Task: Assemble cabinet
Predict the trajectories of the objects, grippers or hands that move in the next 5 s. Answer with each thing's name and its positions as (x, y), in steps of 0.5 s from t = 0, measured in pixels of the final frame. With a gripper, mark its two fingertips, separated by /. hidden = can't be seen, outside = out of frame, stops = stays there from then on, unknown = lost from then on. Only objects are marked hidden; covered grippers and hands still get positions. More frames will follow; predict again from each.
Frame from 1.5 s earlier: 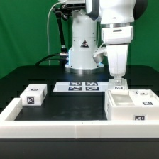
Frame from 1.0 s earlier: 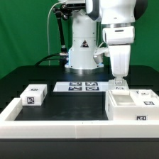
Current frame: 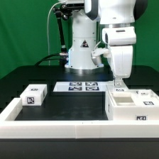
white cabinet door: (118, 88) (119, 89) (119, 91) (120, 95) (122, 97) (122, 98) stops
gripper: (118, 86)/(117, 85) (119, 88)/(119, 88) (119, 89)/(119, 88) (119, 92)/(119, 92) (121, 97)/(120, 96) (121, 97)/(120, 96) (123, 99)/(118, 94) (124, 102)/(117, 92) (122, 93)/(117, 85) (119, 86)/(117, 79) (115, 86)/(122, 79)

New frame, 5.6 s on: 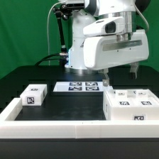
gripper: (110, 86)/(130, 80) (110, 85)/(138, 80) (114, 84)/(144, 81) (116, 84)/(146, 81) (112, 90)/(140, 87) (108, 91)/(137, 88) (112, 95)/(141, 94) (111, 96)/(140, 94) (109, 101)/(137, 99) (109, 102)/(137, 100) (111, 103)/(139, 102)

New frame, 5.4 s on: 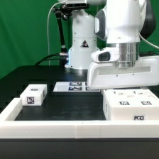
white cabinet door: (122, 99) (122, 99) (123, 98) (123, 98) (124, 96) (124, 92) (124, 88) (123, 86) (122, 85) (119, 86) (116, 86)
white cabinet door: (142, 99) (142, 99) (142, 98) (143, 97) (143, 95) (144, 92) (144, 88) (144, 86) (143, 85) (141, 86) (138, 87)
white cabinet body: (131, 105) (131, 105) (132, 104) (133, 103) (133, 102) (132, 98) (132, 95) (131, 91) (131, 89) (129, 89) (127, 88)
gripper: (110, 104)/(138, 102) (113, 104)/(134, 102) (120, 103)/(127, 103) (120, 103)/(127, 103) (121, 97)/(128, 97) (120, 87)/(127, 86) (120, 82)/(127, 82) (122, 73)/(129, 72) (123, 68)/(130, 67) (124, 67)/(131, 66) (123, 63)/(130, 63)

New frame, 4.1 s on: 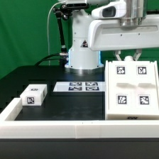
white cabinet door: (121, 85) (119, 86) (115, 88) (108, 99) (109, 98) stops
white cabinet door: (143, 85) (140, 86) (138, 89) (136, 101) stops
white cabinet body: (131, 89) (129, 89) (127, 89) (124, 95) stops
gripper: (123, 66)/(131, 66) (123, 68)/(131, 68) (123, 62)/(131, 61) (124, 62)/(130, 61) (124, 62)/(129, 61) (116, 62)/(136, 61) (111, 63)/(142, 61) (89, 65)/(118, 63) (72, 67)/(101, 66) (72, 67)/(101, 66) (46, 73)/(74, 72)

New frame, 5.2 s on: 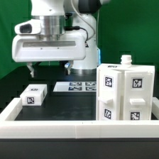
white cabinet top block: (34, 94) (34, 94) (34, 94) (34, 94) (34, 94) (37, 91) (41, 86) (69, 52) (89, 49) (109, 45) (119, 46)
gripper: (36, 76)/(64, 75) (31, 77)/(59, 75) (24, 83)/(51, 81) (22, 91)/(48, 89) (22, 93)/(49, 91) (26, 93)/(45, 91) (29, 86)/(48, 84) (55, 52)/(76, 50) (96, 36)/(120, 37) (99, 40)/(123, 41) (104, 43)/(129, 44)

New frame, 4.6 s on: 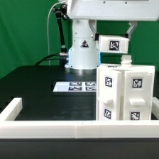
white cabinet door: (109, 98) (109, 98) (109, 98) (109, 98) (106, 98) (105, 98) (105, 98) (106, 98) (107, 99) (108, 99) (110, 99)
white cabinet door: (136, 100) (136, 100) (136, 100) (136, 100) (134, 100) (133, 100) (133, 100) (134, 100) (135, 100) (137, 100) (139, 101)
white cabinet body: (124, 94) (124, 94) (124, 94) (124, 95) (122, 95) (121, 94) (121, 94) (121, 94) (123, 95) (125, 95) (127, 95)
white cabinet top block: (113, 44) (121, 46) (130, 49) (132, 50) (127, 54) (124, 56) (125, 56) (125, 57) (126, 57) (127, 57) (128, 57)
gripper: (99, 40)/(123, 41) (106, 43)/(131, 44) (116, 46)/(141, 46) (119, 46)/(144, 47) (111, 50)/(136, 50) (112, 53)/(136, 53) (112, 53)/(137, 53) (112, 53)/(137, 53) (113, 53)/(139, 54) (116, 52)/(141, 55) (118, 52)/(139, 56)

